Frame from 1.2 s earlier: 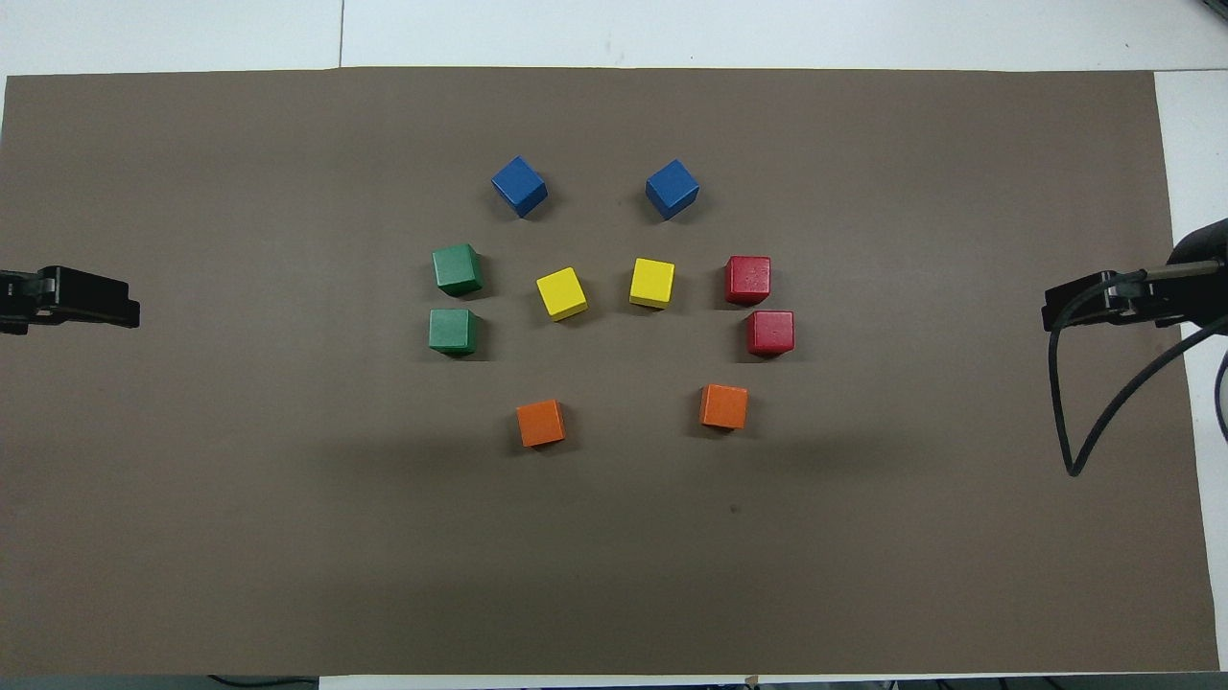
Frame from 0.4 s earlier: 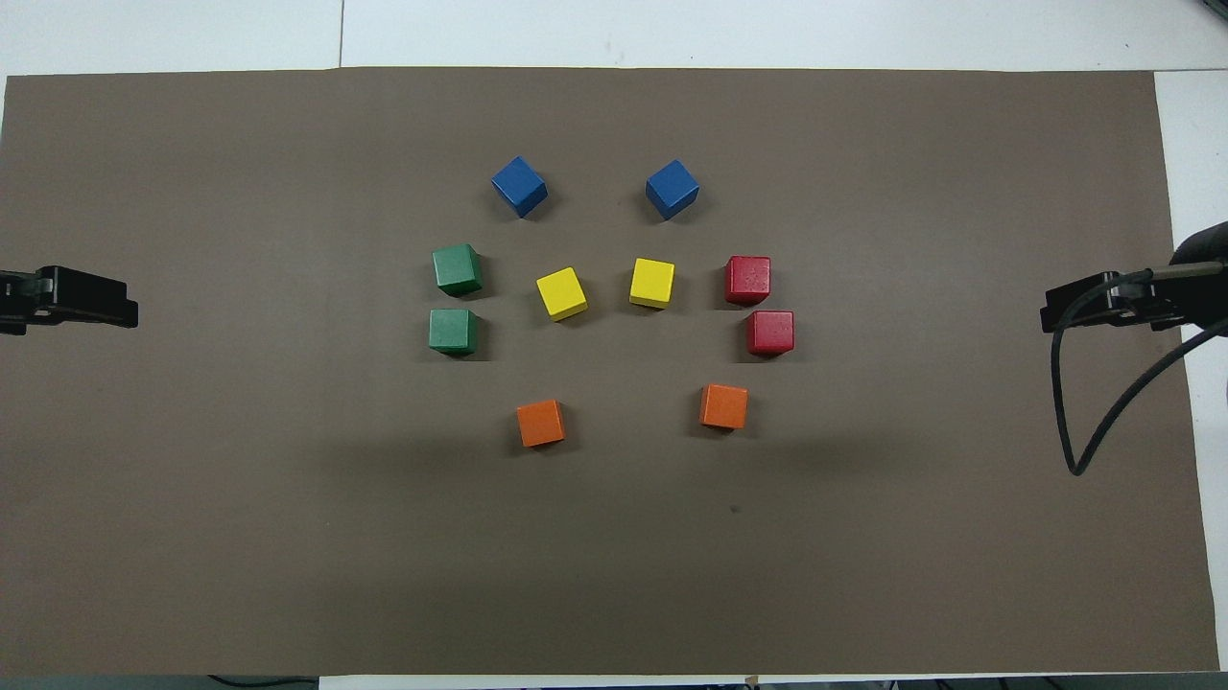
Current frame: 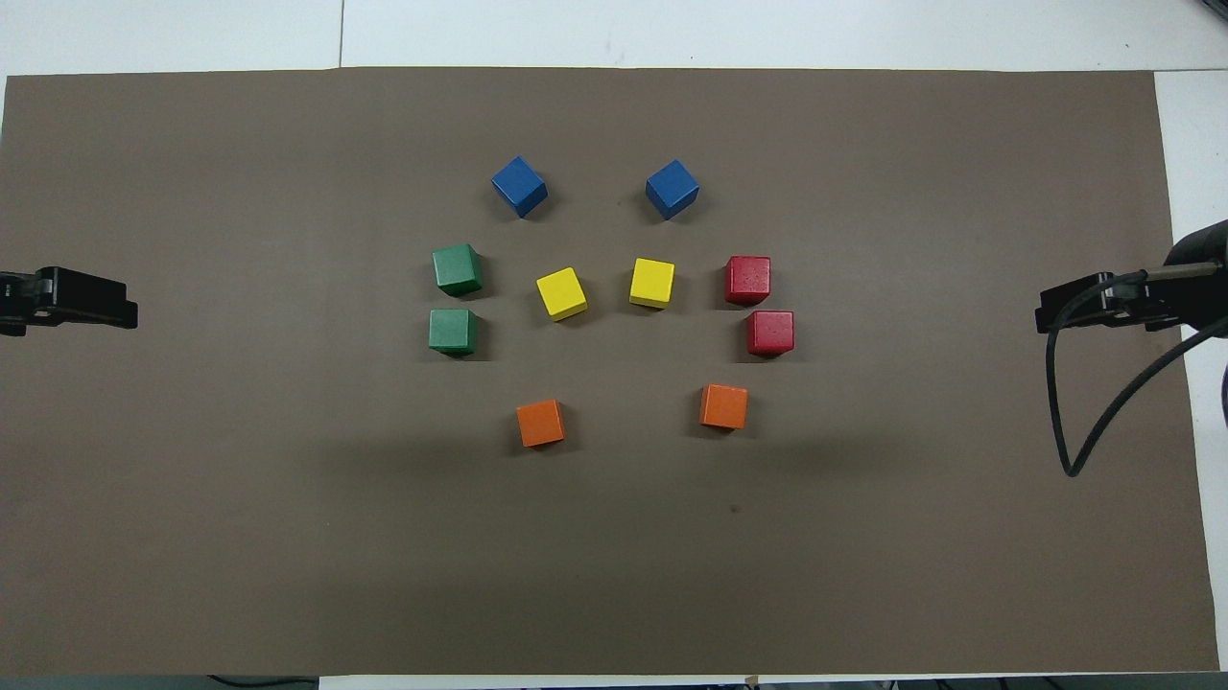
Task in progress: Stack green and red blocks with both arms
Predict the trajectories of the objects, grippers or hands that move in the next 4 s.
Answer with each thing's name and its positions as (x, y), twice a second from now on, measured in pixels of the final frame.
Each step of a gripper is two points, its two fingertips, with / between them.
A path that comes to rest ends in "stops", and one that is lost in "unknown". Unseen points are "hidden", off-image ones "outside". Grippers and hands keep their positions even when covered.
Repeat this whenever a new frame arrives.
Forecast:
green block: (453, 332) (453, 332) (453, 332) (453, 332) (453, 332) (453, 332) (454, 333) (406, 319) (334, 297)
robot's left gripper: (124, 315)/(18, 323) (218, 312)/(116, 314) (401, 343)/(316, 338) (455, 354)/(381, 346) (474, 328)/(404, 326) (482, 321)/(416, 318) (480, 325)/(426, 321) (467, 321)/(429, 320) (321, 299)/(276, 301)
robot's right gripper: (1146, 318)/(1044, 320) (1026, 306)/(927, 302) (905, 290)/(820, 281) (867, 308)/(790, 297) (837, 312)/(765, 297) (828, 320)/(759, 305) (808, 327)/(740, 314) (799, 331)/(734, 319) (792, 324)/(753, 316)

